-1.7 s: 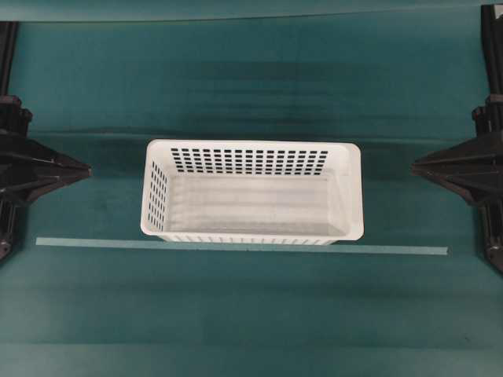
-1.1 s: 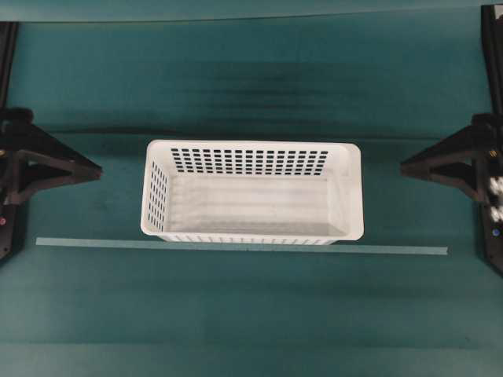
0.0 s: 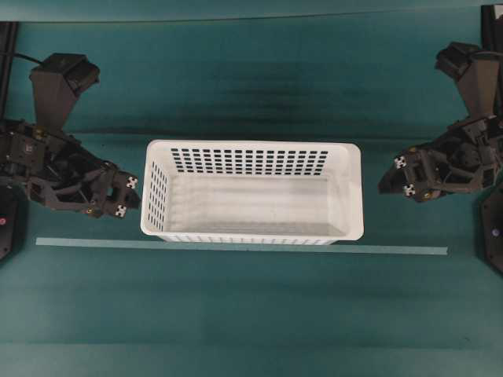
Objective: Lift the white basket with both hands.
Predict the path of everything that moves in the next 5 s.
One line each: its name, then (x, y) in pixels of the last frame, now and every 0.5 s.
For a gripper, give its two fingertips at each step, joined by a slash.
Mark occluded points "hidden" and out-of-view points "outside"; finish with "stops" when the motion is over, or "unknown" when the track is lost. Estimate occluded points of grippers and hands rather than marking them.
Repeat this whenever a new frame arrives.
white perforated basket: (251, 192) (251, 192) (251, 192) (251, 192) (251, 192) (251, 192) (251, 192) (252, 187) (255, 175) (260, 160) (268, 138)
robot's left gripper: (143, 200)/(143, 200) (115, 191)/(150, 204) (119, 173)/(167, 182) (128, 178)/(176, 186) (140, 186)/(187, 195) (165, 190)/(179, 192) (170, 191)/(175, 192) (171, 187)/(177, 188) (164, 171)/(170, 172) (157, 156)/(163, 156) (164, 136)/(171, 136)
robot's right gripper: (374, 189)/(394, 183) (347, 192)/(390, 181) (338, 181)/(389, 171) (324, 191)/(375, 183) (319, 195)/(369, 189) (330, 194)/(347, 192) (331, 194)/(346, 193) (336, 192)/(351, 191) (344, 182)/(361, 180) (349, 169)/(367, 168) (370, 142)/(390, 141)

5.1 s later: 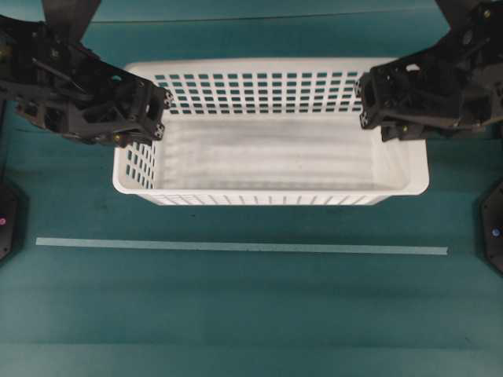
white perforated basket: (270, 132) (272, 118) (274, 112) (273, 119) (266, 145) (258, 172) (254, 189) (252, 197) stops
robot's left gripper: (160, 133)/(167, 134) (151, 120)/(159, 121) (153, 114)/(160, 116) (152, 119)/(160, 120) (157, 151)/(164, 153) (156, 174)/(161, 175) (152, 198)/(156, 199) (153, 198)/(157, 199) (157, 197)/(161, 198) (164, 196)/(168, 197) (168, 196)/(171, 197)
robot's right gripper: (369, 134)/(390, 133) (378, 122)/(399, 120) (382, 120)/(403, 118) (382, 130)/(404, 128) (362, 158)/(381, 155) (348, 183)/(365, 182) (342, 195)/(358, 194) (339, 202)/(354, 202) (337, 201)/(352, 200) (337, 198)/(352, 198) (333, 198)/(348, 198)

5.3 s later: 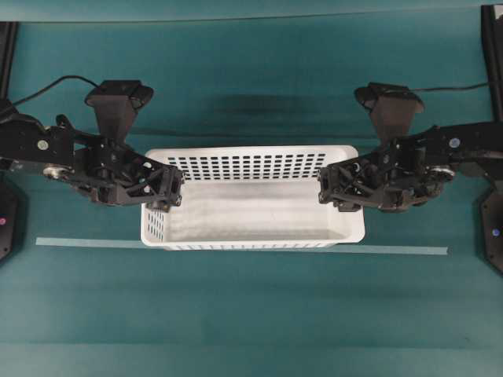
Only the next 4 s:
robot's left gripper: (152, 194)/(190, 199) (150, 194)/(193, 200) (133, 177)/(172, 181) (112, 150)/(136, 164) (97, 115)/(99, 158) (64, 128)/(49, 195) (64, 126)/(48, 193) (65, 128)/(48, 196) (71, 135)/(55, 201)
robot's right gripper: (327, 200)/(353, 200) (311, 200)/(357, 199) (324, 181)/(367, 180) (333, 148)/(357, 133) (347, 170)/(351, 118) (419, 206)/(409, 132) (428, 208)/(416, 134) (434, 209)/(421, 135) (444, 209)/(430, 133)

